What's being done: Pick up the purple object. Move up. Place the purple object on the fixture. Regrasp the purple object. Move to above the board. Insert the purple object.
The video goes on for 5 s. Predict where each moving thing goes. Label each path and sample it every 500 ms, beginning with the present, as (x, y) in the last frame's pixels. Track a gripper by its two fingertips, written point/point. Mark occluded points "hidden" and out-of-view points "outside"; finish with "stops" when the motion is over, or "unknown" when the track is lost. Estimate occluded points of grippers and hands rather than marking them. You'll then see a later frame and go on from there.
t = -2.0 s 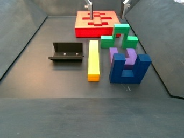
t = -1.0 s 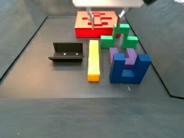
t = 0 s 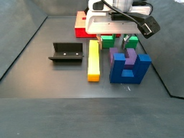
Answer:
purple U-shaped block: (123, 59) (123, 59) (123, 59) (123, 59) (122, 59) (123, 59) (123, 58) (123, 52) (120, 44) (110, 36) (100, 30)
gripper: (101, 48)/(121, 48) (101, 51)/(121, 51) (100, 53)/(120, 53) (104, 52)/(116, 52) (106, 53)/(115, 53) (106, 51)/(115, 51) (107, 51)/(115, 51) (108, 41)/(118, 41) (102, 37)/(112, 37) (92, 25)/(102, 25) (84, 22)/(94, 22)

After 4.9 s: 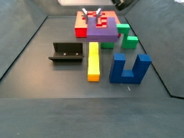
purple U-shaped block: (102, 30) (92, 30) (85, 31) (79, 33) (76, 36) (72, 39) (68, 42) (64, 44) stops
gripper: (86, 22)/(96, 22) (78, 21)/(87, 22) (70, 20)/(80, 21) (64, 22)/(73, 23) (61, 23)/(71, 23) (57, 28)/(67, 29) (54, 31)/(63, 32) (50, 34)/(59, 35) (46, 35)/(63, 36) (43, 34)/(64, 35) (42, 36)/(62, 36)

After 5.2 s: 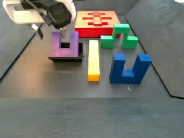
purple U-shaped block: (65, 45) (65, 45) (65, 45) (65, 45) (65, 45) (65, 45) (63, 44) (63, 44) (62, 43) (61, 36) (56, 12)
gripper: (41, 37)/(62, 37) (43, 38)/(64, 36) (45, 35)/(65, 33) (44, 32)/(65, 32) (45, 38)/(65, 37) (45, 39)/(64, 38) (51, 39)/(59, 39) (50, 39)/(59, 39) (49, 38)/(58, 38) (49, 37)/(58, 36) outside

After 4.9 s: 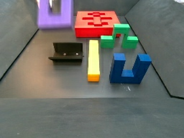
purple U-shaped block: (56, 12) hidden hidden hidden hidden hidden (94, 1) (93, 3) (95, 4) (96, 6) (96, 9)
gripper: (40, 6)/(50, 6) outside outside outside outside outside outside outside outside outside outside/(93, 0)

